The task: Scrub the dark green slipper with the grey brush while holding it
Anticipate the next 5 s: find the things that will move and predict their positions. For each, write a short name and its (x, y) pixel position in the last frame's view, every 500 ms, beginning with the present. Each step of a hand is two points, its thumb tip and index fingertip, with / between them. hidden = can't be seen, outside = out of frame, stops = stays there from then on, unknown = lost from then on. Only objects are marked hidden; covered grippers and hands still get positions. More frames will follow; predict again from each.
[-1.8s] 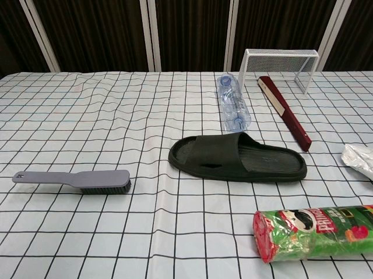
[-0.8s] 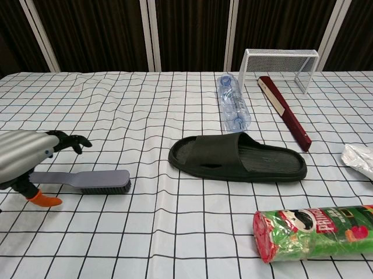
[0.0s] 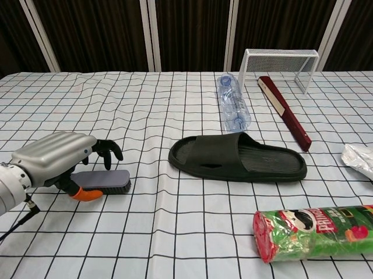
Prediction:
grey brush: (77, 181) (77, 181) (78, 183) (78, 175) (85, 145) (121, 115) (158, 110) (185, 118) (195, 123) (204, 128) (207, 132)
dark green slipper: (236, 159) (236, 159) (236, 159) (236, 159) (236, 159) (236, 159) (236, 159) (236, 159) (231, 160) (228, 161) (227, 161)
left robot hand: (102, 194)/(121, 159) (104, 189)/(120, 163) (106, 193)/(118, 170) (107, 184)/(117, 162) (114, 151)/(124, 131) (148, 118)/(157, 101) (184, 112)/(191, 97) (211, 119)/(217, 106) (222, 124)/(228, 112) (231, 130)/(237, 118) (236, 136)/(242, 124)
right robot hand: outside outside outside outside outside (298, 167)/(253, 133) (264, 166)/(223, 135) (246, 179)/(209, 149) (239, 191)/(201, 160) (236, 197)/(198, 167) (237, 196)/(199, 166)

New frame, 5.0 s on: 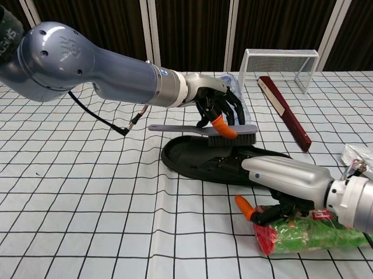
grey brush: (207, 132) (181, 137) (172, 138) (185, 135) (178, 138) (167, 136) (149, 124) (91, 143) (33, 182) (31, 180) (41, 181)
dark green slipper: (227, 161) (221, 160) stops
green Pringles can: (316, 227) (318, 227) (320, 226) (321, 226) (321, 226) (322, 226) (325, 229) stops
left robot hand: (236, 136)/(242, 124) (211, 140)/(218, 122) (203, 140)/(210, 117) (217, 135)/(220, 109) (211, 139)/(215, 112) (200, 138)/(206, 111) (183, 126)/(190, 98) (129, 149)/(144, 120) (65, 198)/(91, 171) (59, 201)/(92, 179) (49, 197)/(103, 155)
right robot hand: (237, 196)/(199, 166) (239, 196)/(202, 166) (241, 196)/(204, 167) (243, 197)/(205, 168) (242, 198)/(203, 169) (241, 199)/(203, 169) (275, 179)/(236, 149) (372, 113)/(340, 78) outside outside outside

